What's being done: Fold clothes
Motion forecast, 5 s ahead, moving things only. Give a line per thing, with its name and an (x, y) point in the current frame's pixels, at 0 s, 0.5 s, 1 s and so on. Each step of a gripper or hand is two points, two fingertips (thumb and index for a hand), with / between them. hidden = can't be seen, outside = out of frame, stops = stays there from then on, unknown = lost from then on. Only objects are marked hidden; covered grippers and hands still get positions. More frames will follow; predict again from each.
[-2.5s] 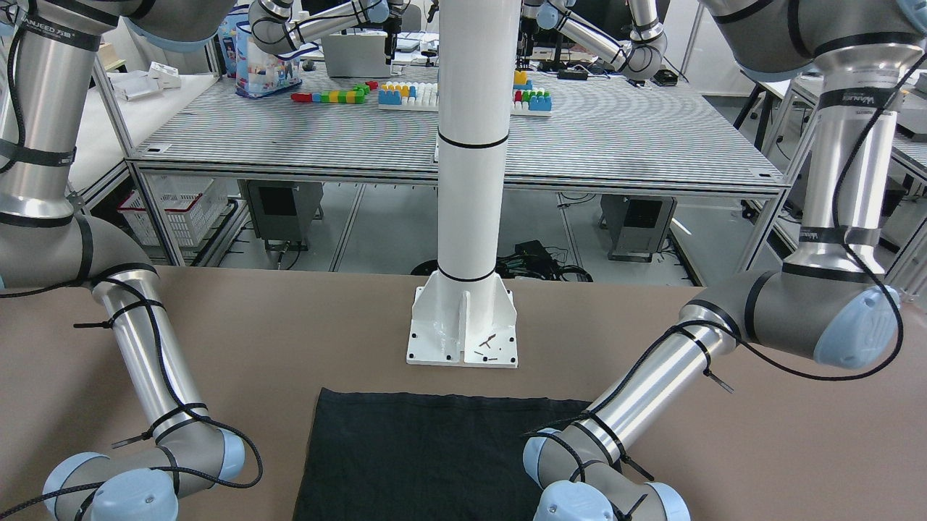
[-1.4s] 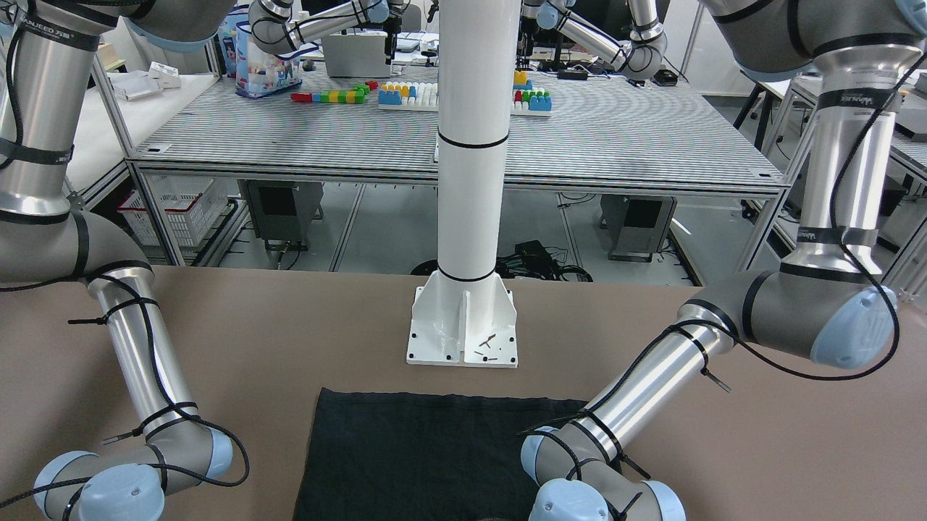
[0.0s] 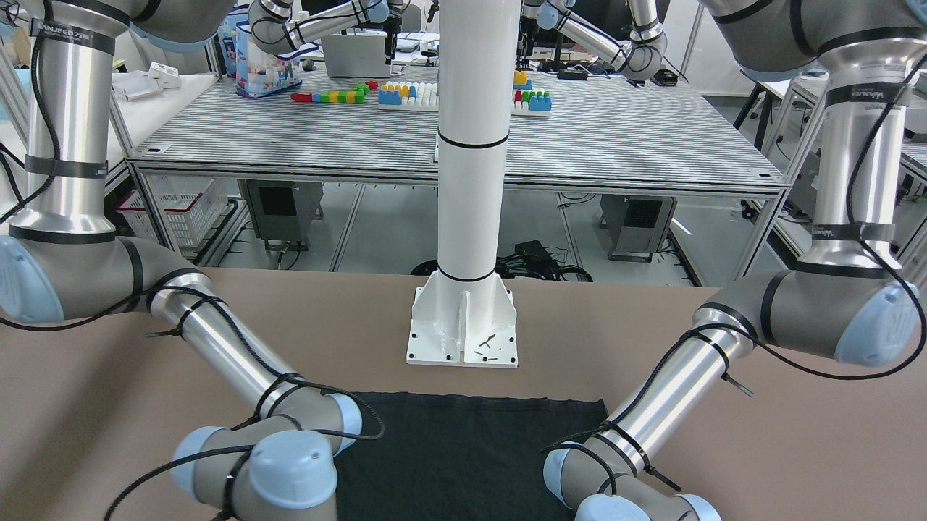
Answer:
left gripper: outside outside outside (309, 520)/(374, 520) (311, 487)/(369, 488) (314, 440)/(362, 441) (312, 407)/(354, 408) (301, 407)/(345, 408) stops
right gripper: outside outside outside outside outside outside (565, 404)/(609, 413) (584, 402)/(625, 411) (588, 402)/(618, 410) stops

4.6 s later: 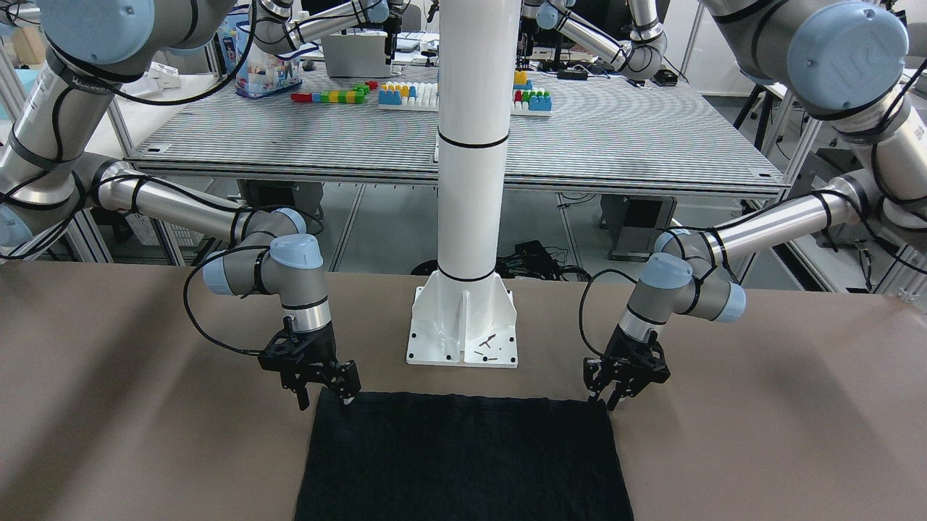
black T-shirt: (463, 460) (463, 460) (463, 460) (463, 460) (463, 460) (463, 460) (462, 459) (463, 453) (467, 438) (471, 423) (469, 410)
left gripper: (303, 407)/(346, 408) (297, 403)/(341, 404) (294, 399)/(336, 400) (304, 396)/(335, 396) (312, 395)/(334, 394) (314, 402)/(330, 401) (317, 408)/(326, 408) (323, 394)/(328, 394) (336, 342)/(340, 342) (349, 291)/(353, 290) (344, 281)/(348, 280)
right gripper: (592, 402)/(610, 408) (594, 403)/(604, 407) (595, 404)/(600, 405) (594, 404)/(598, 405) (592, 405)/(597, 407) (591, 412)/(596, 414) (590, 420)/(596, 421) (589, 405)/(595, 406) (589, 352)/(594, 354) (589, 298)/(594, 301) (598, 302)/(602, 305)

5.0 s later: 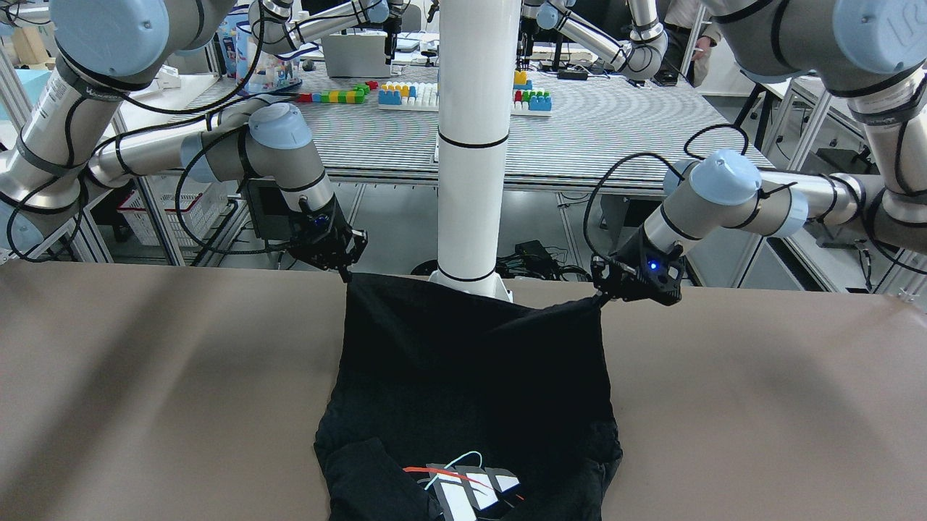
black T-shirt: (469, 410) (468, 427) (467, 444) (466, 462) (465, 469) (464, 476) stops
left gripper: (345, 279)/(349, 278) (324, 322)/(328, 320) (302, 364)/(308, 362) (281, 406)/(287, 405) (271, 457)/(281, 456) (263, 508)/(276, 508) (246, 520)/(287, 520) (236, 519)/(300, 519) (244, 518)/(309, 517) stops
right gripper: (597, 300)/(601, 302) (621, 350)/(626, 353) (645, 401)/(652, 404) (669, 452)/(677, 455) outside outside outside (616, 508)/(678, 512) (606, 478)/(662, 490) (602, 466)/(644, 477) (600, 462)/(624, 469)
hand on the left: outside outside outside (713, 78)/(708, 85) outside outside outside (519, 80)/(514, 80) (519, 90)/(514, 92) (529, 92)/(524, 94) (545, 91)/(538, 92)
hand on the right: (697, 51)/(698, 58) (701, 67)/(704, 75) (706, 83)/(710, 92) (711, 99)/(716, 109) (685, 110)/(688, 121) (657, 122)/(656, 132) stops

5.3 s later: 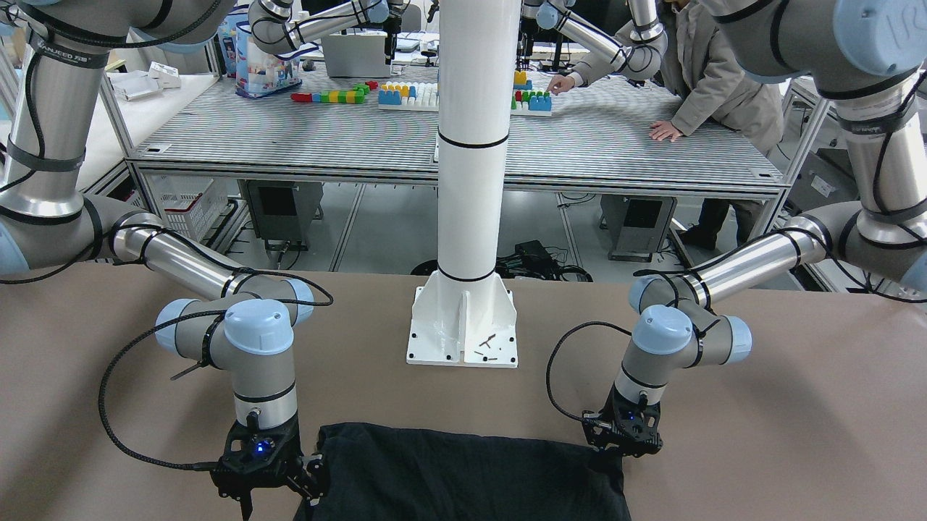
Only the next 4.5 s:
black T-shirt: (463, 478) (463, 478) (464, 480) (467, 483) (470, 486) (473, 489) stops
left gripper: (246, 518)/(311, 517) (246, 518)/(311, 517) (246, 518)/(311, 517) (245, 518)/(310, 518) (245, 518)/(309, 518) (247, 518)/(310, 518) (253, 517)/(314, 518) (300, 509)/(349, 510) (348, 500)/(385, 503) (366, 506)/(397, 508)
hand on the left: (555, 90)/(547, 91) (557, 93)/(550, 94) (556, 95)/(550, 94) (551, 92)/(545, 91) (547, 90)/(541, 89) (546, 92)/(539, 92) (544, 94)/(537, 94) (542, 94)/(534, 95) (540, 94)/(531, 95) (635, 84)/(628, 87)

